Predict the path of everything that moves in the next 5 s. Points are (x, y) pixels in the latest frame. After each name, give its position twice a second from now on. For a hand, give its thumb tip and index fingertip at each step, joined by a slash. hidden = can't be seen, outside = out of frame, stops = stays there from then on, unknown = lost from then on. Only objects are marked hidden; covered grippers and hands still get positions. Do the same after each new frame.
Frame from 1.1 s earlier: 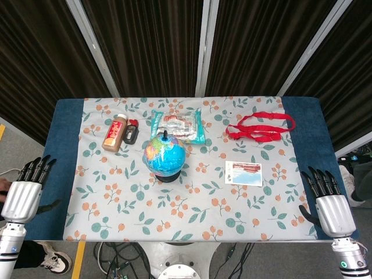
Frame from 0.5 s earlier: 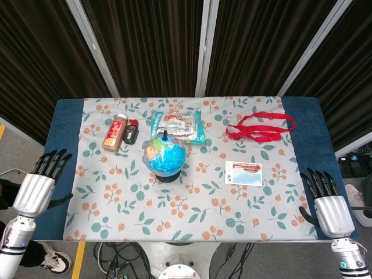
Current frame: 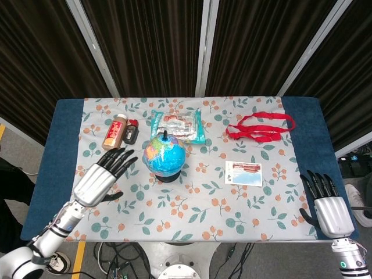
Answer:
left robot hand: (123, 193)/(138, 158) (150, 192)/(170, 161) (148, 192)/(167, 160) (139, 190)/(155, 156) (122, 184)/(134, 147) (144, 187)/(162, 154) (147, 189)/(167, 157) (135, 184)/(150, 149) (125, 182)/(139, 145) (143, 189)/(161, 155) (147, 188)/(166, 155)
right robot hand: (301, 209)/(301, 175) (302, 209)/(302, 175) (303, 208)/(305, 174) (303, 208)/(305, 174) (303, 208)/(304, 174) (303, 208)/(305, 174) (303, 208)/(306, 174) stops

